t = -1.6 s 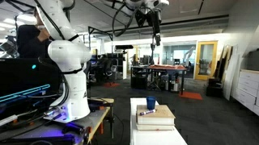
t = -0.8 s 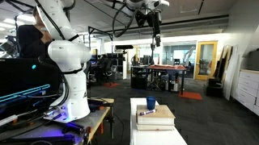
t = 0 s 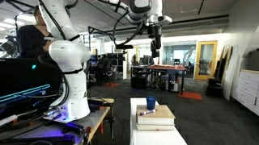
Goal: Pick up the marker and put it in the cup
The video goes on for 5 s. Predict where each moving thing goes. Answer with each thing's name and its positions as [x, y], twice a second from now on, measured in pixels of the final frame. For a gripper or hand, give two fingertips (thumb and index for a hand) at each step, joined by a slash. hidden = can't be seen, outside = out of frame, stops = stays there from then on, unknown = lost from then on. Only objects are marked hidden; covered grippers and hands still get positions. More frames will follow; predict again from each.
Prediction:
operator's hand: [50, 40]/[54, 42] [48, 33]/[53, 35] [47, 27]/[51, 29] [47, 26]/[51, 27] [47, 29]/[51, 28] [46, 27]/[50, 25] [45, 24]/[49, 23] [44, 22]/[48, 22] [46, 26]/[51, 27] [49, 30]/[53, 32] [51, 32]/[55, 35]
gripper: [158, 57]/[155, 58] [155, 68]/[148, 67] [152, 71]/[145, 70] [153, 73]/[145, 72] [154, 83]/[145, 80] [149, 89]/[141, 86] [144, 95]/[136, 91] [144, 95]/[136, 91] [145, 99]/[137, 95] [146, 105]/[137, 101] [145, 111]/[137, 107]

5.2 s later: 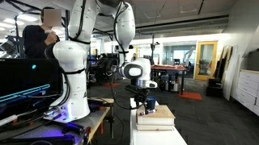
purple and white marker: [148, 112] [148, 112] [148, 112] [148, 113] [149, 113] [150, 112] [151, 108] [153, 103] [155, 98] [154, 96] [153, 96]
operator's hand: [52, 33]/[56, 35] [51, 33]/[55, 35] [51, 33]/[55, 35] [50, 32]/[54, 34] [50, 30]/[54, 32] [48, 29]/[52, 30] [48, 26]/[53, 27] [52, 24]/[56, 25] [55, 23]/[59, 24] [61, 21]/[65, 22] [69, 21]/[73, 22]
gripper: [147, 114]/[138, 108] [148, 116]/[141, 110] [147, 117]/[141, 112] [146, 116]/[144, 114] [146, 116]/[144, 114] [146, 114]/[145, 113] [147, 110]/[146, 109] [149, 106]/[148, 105] [152, 100]/[150, 99] [151, 95]/[150, 94] [150, 95]/[148, 94]

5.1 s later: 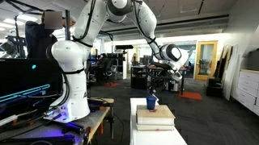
purple and white marker: [153, 95] [155, 91] [153, 89] [150, 90] [147, 94] [148, 96] [150, 98] [150, 100] [151, 102] stops
operator's hand: [71, 21]/[75, 22] [72, 20]/[76, 22] [73, 23]/[77, 25] [74, 26]/[78, 28] [75, 28]/[79, 30] [76, 28]/[80, 30] [77, 29]/[81, 31] [78, 31]/[82, 33] [79, 31]/[83, 33] [78, 27]/[82, 30] [74, 19]/[78, 21]
gripper: [151, 95]/[149, 94] [152, 89]/[151, 88] [151, 87]/[150, 86] [148, 88]/[146, 87] [145, 90]/[144, 89] [146, 92]/[145, 91] [149, 92]/[148, 91] [151, 94]/[149, 93] [151, 97]/[149, 95] [155, 97]/[149, 92] [160, 93]/[151, 88]

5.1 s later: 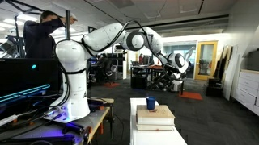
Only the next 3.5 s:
operator's hand: [73, 18]/[77, 20] [59, 15]/[63, 15] [45, 16]/[49, 16] [42, 17]/[46, 17] [39, 19]/[43, 19] [39, 23]/[43, 23] [41, 28]/[45, 29] [44, 33]/[48, 36]
gripper: [161, 92]/[152, 87] [168, 84]/[159, 81] [173, 85]/[163, 83] [173, 95]/[164, 92] [166, 105]/[161, 101] [161, 108]/[157, 103] stops

